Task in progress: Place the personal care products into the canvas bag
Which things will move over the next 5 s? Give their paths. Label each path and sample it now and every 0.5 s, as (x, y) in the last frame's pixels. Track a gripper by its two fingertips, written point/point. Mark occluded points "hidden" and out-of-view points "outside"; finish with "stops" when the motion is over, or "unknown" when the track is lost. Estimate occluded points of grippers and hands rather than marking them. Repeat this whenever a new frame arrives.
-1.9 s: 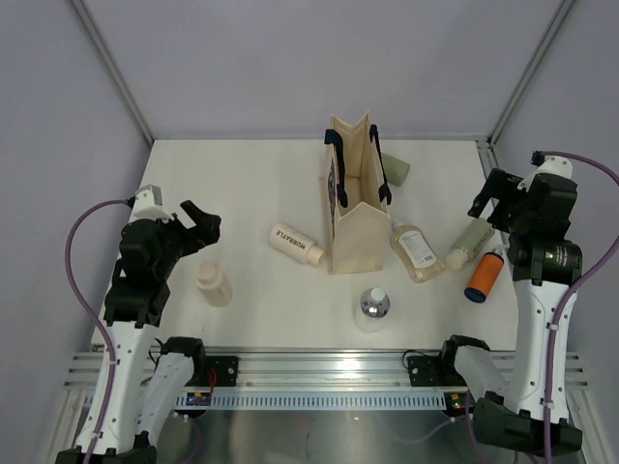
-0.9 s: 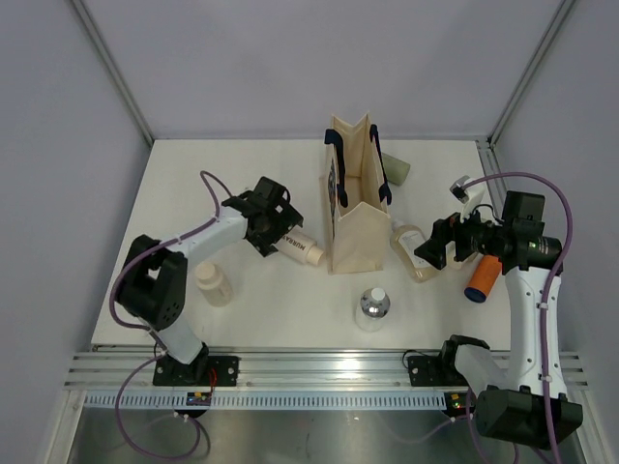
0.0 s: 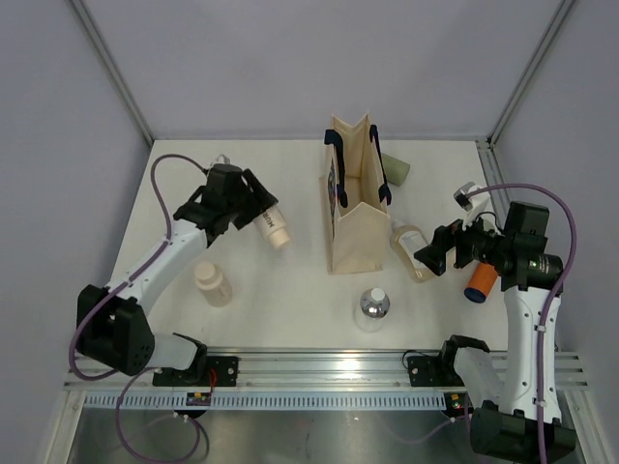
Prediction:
cream lotion bottle: (270, 220) (328, 134) (350, 183) (355, 199) (354, 200) (354, 200) (354, 200) (354, 200) (354, 200) hidden hidden
green bottle with white cap: (387, 165) (387, 165) (387, 165) (387, 165) (388, 166) (391, 170) (418, 172) (400, 131) (352, 159) (341, 196) hidden
robot's left gripper: (258, 213)/(276, 199) (320, 121)/(338, 114) (345, 168)/(368, 170) (340, 152)/(369, 156) (259, 169)/(293, 173) (227, 215)/(263, 209) (198, 247)/(231, 231) (182, 273)/(214, 254) (181, 285)/(213, 265) (190, 291)/(221, 272) (201, 279)/(234, 266)
robot's right gripper: (416, 253)/(441, 236) (420, 250)/(446, 235) (422, 232)/(448, 222) (419, 181)/(439, 169) (387, 174)/(403, 155) (387, 186)/(399, 173) (420, 188)/(434, 193) (368, 147)/(386, 145) (344, 171)/(367, 176) (330, 182)/(359, 178) (335, 195)/(354, 172)

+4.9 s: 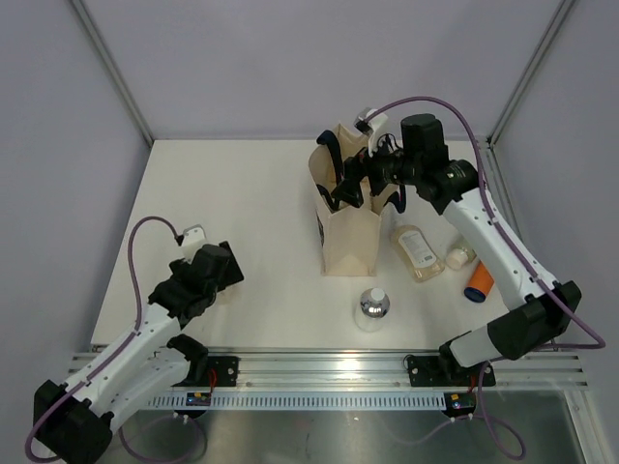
cream lotion bottle: hidden (358, 200) (358, 200) (358, 200) (358, 200) (358, 200) hidden hidden (371, 207) stops
cream lotion bottle: (214, 284) hidden (228, 269) (237, 267) (256, 251) (297, 182) (330, 189) (358, 197) stops
clear amber soap bottle: (416, 251) (416, 251) (416, 251) (416, 251) (416, 251) (416, 251) (416, 251) (416, 251) (415, 251) (418, 247) (426, 243)
robot's left gripper: (200, 280)/(233, 267) (207, 269)/(233, 259) (206, 262)/(239, 252) (217, 245)/(240, 238) (240, 240)/(263, 234) (293, 155)/(309, 144) (339, 173)/(361, 170) (337, 167)/(367, 168) (278, 162)/(312, 172) (230, 232)/(262, 237) (232, 235)/(263, 239)
robot's right gripper: (332, 193)/(353, 172) (364, 187)/(385, 166) (375, 203)/(396, 182) (381, 203)/(401, 184) (389, 203)/(410, 185) (402, 203)/(425, 185) (406, 249)/(421, 218) (408, 249)/(431, 233) (406, 249)/(433, 241) (403, 254)/(431, 245) (410, 250)/(434, 251)

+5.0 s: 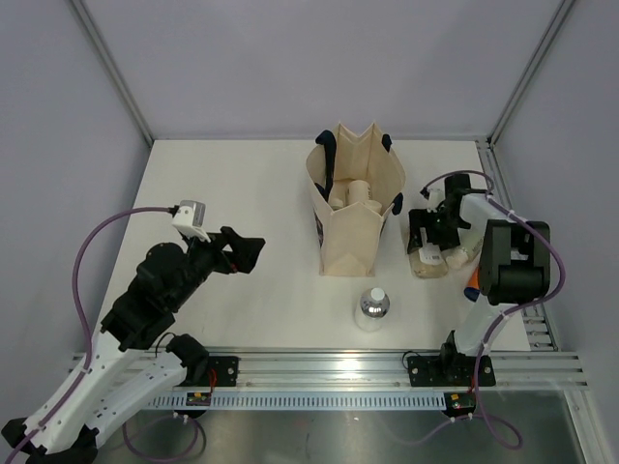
clear amber soap bottle: (426, 246) (425, 202) (368, 150) (356, 187) (349, 196) stops
silver bottle with white cap: (372, 308) (372, 308) (372, 308) (372, 308) (372, 308) (372, 308) (372, 308) (373, 304) (362, 243) (359, 181) (364, 170)
robot's left gripper: (232, 235)/(263, 238) (239, 235)/(268, 240) (245, 236)/(273, 242) (254, 249)/(282, 257) (304, 270)/(326, 293) (342, 301)/(360, 334) (368, 293)/(387, 323) (374, 286)/(393, 307) (345, 254)/(366, 263) (351, 130)/(369, 125) (347, 178)/(369, 175)
robot's right gripper: (409, 251)/(434, 250) (414, 205)/(430, 210) (366, 148)/(383, 141) (350, 197)/(372, 185) (349, 174)/(373, 155) (402, 205)/(423, 186) (410, 254)/(432, 227) (411, 262)/(433, 236) (420, 243)/(447, 229) (426, 234)/(452, 226) (432, 230)/(460, 227)

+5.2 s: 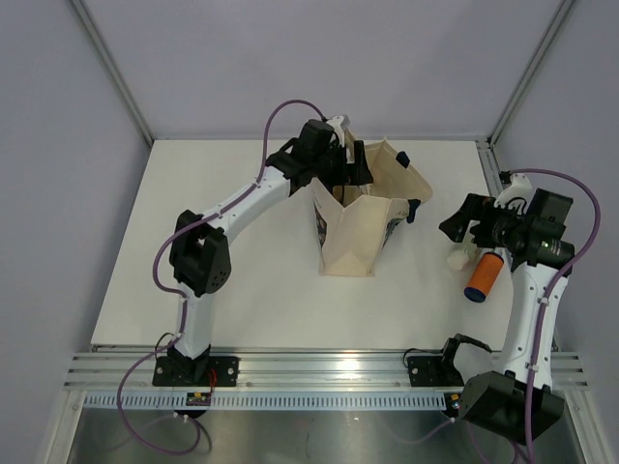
silver bottle with white cap: (365, 184) (381, 189) (381, 189) (381, 189) (381, 189) (381, 189) (381, 189) hidden hidden hidden hidden
green bottle with white cap: (470, 243) (470, 243) (470, 243) (467, 244) (458, 239) (447, 198) (414, 173) (372, 191) (380, 190) stops
robot's left gripper: (343, 178)/(371, 178) (332, 147)/(361, 156) (275, 177)/(307, 193) (250, 224)/(281, 234) (246, 227)/(276, 236) (241, 228)/(271, 238) (244, 227)/(273, 238) (242, 235)/(271, 245) (243, 235)/(271, 245) (242, 241)/(270, 251) (245, 242)/(272, 253)
robot's right gripper: (442, 225)/(471, 228) (467, 220)/(497, 237) (469, 226)/(498, 243) (453, 236)/(480, 250) (443, 232)/(464, 241) (442, 199)/(459, 205) (374, 141)/(393, 134) (344, 204)/(358, 194) (358, 180)/(379, 165) (454, 204)/(489, 207) (472, 259)/(505, 272)

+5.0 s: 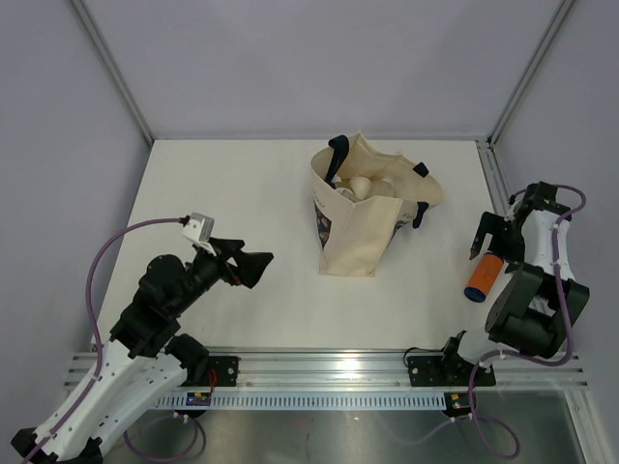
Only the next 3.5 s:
orange bottle with blue ends: (485, 276) (484, 275) (481, 272) (464, 258) (443, 221) (411, 168) (357, 187) (344, 200)
robot's right gripper: (472, 258)/(506, 271) (470, 272)/(502, 283) (467, 271)/(487, 276) (443, 253)/(458, 259) (446, 232)/(461, 235) (390, 149)/(406, 140) (341, 202)/(354, 195) (327, 209)/(346, 196)

